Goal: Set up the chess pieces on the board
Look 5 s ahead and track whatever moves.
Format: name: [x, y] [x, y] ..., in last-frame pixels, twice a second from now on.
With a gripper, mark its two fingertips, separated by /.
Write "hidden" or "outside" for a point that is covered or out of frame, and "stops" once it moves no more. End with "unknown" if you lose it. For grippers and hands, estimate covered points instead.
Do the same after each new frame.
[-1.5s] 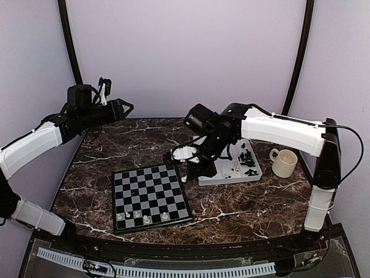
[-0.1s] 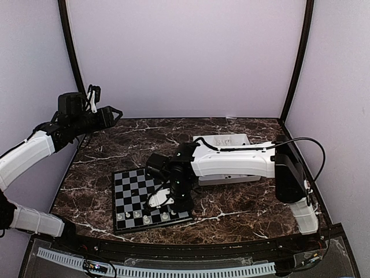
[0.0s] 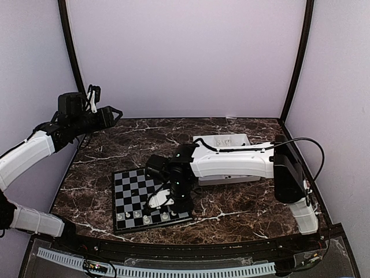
robot's left gripper: [111, 117]/[122, 113] [111, 116]/[121, 113] [111, 116]/[121, 113] [120, 117]/[128, 115] [139, 121]/[146, 120] [145, 123]/[152, 123] [146, 125]/[153, 125] [147, 125]/[154, 124] [148, 124]/[155, 123] [151, 126]/[158, 125] [154, 127]/[160, 126]
robot's right gripper: [178, 212]/[177, 210] [178, 215]/[177, 210] [179, 216]/[177, 209] [206, 177]/[205, 168] [227, 155]/[229, 152] [233, 172]/[234, 165] [236, 171]/[235, 165] [230, 168]/[230, 163] [224, 165]/[224, 161] [227, 165]/[228, 163] [227, 164]/[229, 160]

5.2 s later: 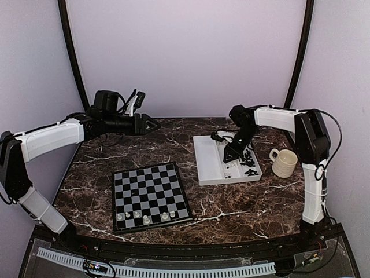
white chess knight: [229, 167] [229, 167] [229, 167] [229, 167] [223, 150] [209, 141] [202, 145] [202, 146] [195, 150] [168, 159] hidden
robot's left gripper: [154, 127]/[160, 126] [154, 127]/[160, 126] [154, 127]/[160, 126] [154, 129]/[160, 127] [161, 131]/[167, 130] [191, 138]/[196, 135] [200, 141]/[204, 137] [200, 145]/[203, 141] [202, 146]/[203, 145] [176, 144]/[178, 144] [137, 190]/[139, 191]
robot's right gripper: [225, 162]/[228, 159] [225, 168]/[229, 164] [227, 168]/[231, 164] [228, 167]/[231, 165] [226, 154]/[228, 152] [210, 147]/[211, 144] [205, 151]/[205, 148] [206, 150]/[206, 147] [205, 151]/[207, 146] [234, 147]/[237, 138] [244, 158]/[249, 150]

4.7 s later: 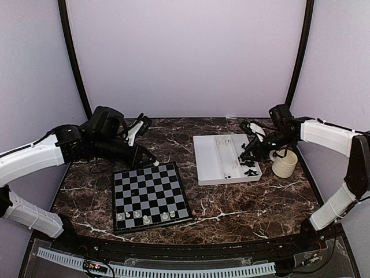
white chess knight: [156, 163] hidden hidden hidden [131, 223] hidden hidden hidden [128, 223] stops
robot's left gripper: [153, 159]/[155, 159] [130, 209]/[132, 210] [124, 216]/[125, 217] [126, 218]/[128, 219] [128, 219]/[130, 219] [127, 218]/[129, 219] [126, 219]/[128, 220] [125, 220]/[129, 221] [124, 218]/[130, 220] [123, 156]/[136, 158] [139, 140]/[148, 141]
robot's right gripper: [241, 157]/[246, 149] [244, 156]/[249, 148] [244, 157]/[250, 149] [244, 158]/[249, 150] [244, 159]/[249, 151] [244, 159]/[249, 152] [244, 159]/[249, 152] [244, 160]/[248, 153] [243, 161]/[248, 153] [245, 149]/[248, 142] [239, 163]/[241, 157]

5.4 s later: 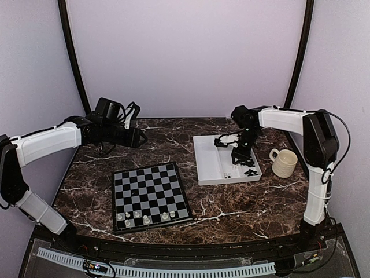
white chess pawn: [235, 167] [235, 167] [235, 167] hidden hidden hidden hidden hidden hidden [146, 211] [146, 211]
robot's left gripper: [138, 138]/[147, 140] [139, 138]/[147, 139] [139, 138]/[147, 139] [139, 138]/[147, 139] [132, 134]/[141, 136] [129, 131]/[138, 133] [128, 130]/[138, 132] [128, 131]/[137, 132] [128, 131]/[137, 132] [128, 131]/[138, 133] [146, 141]/[153, 143]
robot's right gripper: [234, 164]/[236, 157] [234, 168]/[235, 162] [234, 166]/[234, 165] [213, 164]/[213, 163] [167, 182]/[167, 181] [151, 198]/[150, 196] [147, 208]/[146, 207] [145, 212]/[144, 210] [145, 213]/[143, 208] [147, 205]/[145, 197] [190, 164]/[190, 158]

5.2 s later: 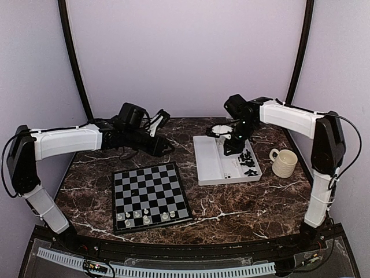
white chess rook: [227, 175] [227, 175] [227, 175] [226, 176] [228, 173] [228, 173] hidden [220, 153] [207, 136] [205, 140] [206, 140]
robot's left gripper: [166, 146]/[173, 149] [180, 141]/[187, 143] [179, 142]/[186, 145] [179, 144]/[185, 147] [178, 147]/[184, 149] [178, 148]/[184, 150] [178, 149]/[184, 151] [189, 138]/[195, 138] [203, 138]/[207, 135] [206, 137]/[208, 135] [206, 137]/[207, 136]
robot's right gripper: [225, 155]/[227, 150] [229, 170]/[231, 164] [226, 178]/[228, 171] [228, 164]/[230, 161] [228, 169]/[230, 163] [230, 177]/[232, 171] [231, 176]/[233, 173] [221, 151]/[222, 148] [209, 141]/[211, 138] [207, 144]/[208, 141] [207, 144]/[208, 141]

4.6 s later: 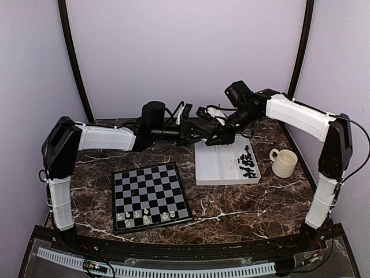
white chess rook: [205, 140] [206, 140] [197, 152] [183, 189] [180, 207] [181, 213] stops
robot's left gripper: [206, 137]/[208, 135] [206, 137]/[207, 136] [194, 141]/[196, 141] [184, 193]/[186, 195] [185, 206]/[186, 208] [185, 210]/[187, 213] [185, 210]/[187, 212] [184, 207]/[188, 213] [190, 179]/[197, 188] [179, 149]/[188, 152] [181, 152]/[190, 155]
robot's right gripper: [207, 144]/[208, 141] [207, 144]/[208, 141] [236, 146]/[239, 136] [243, 160]/[248, 152] [244, 160]/[249, 152] [243, 160]/[248, 152] [243, 161]/[248, 152] [243, 162]/[248, 153] [239, 149]/[245, 141] [227, 150]/[231, 145] [234, 160]/[236, 156]

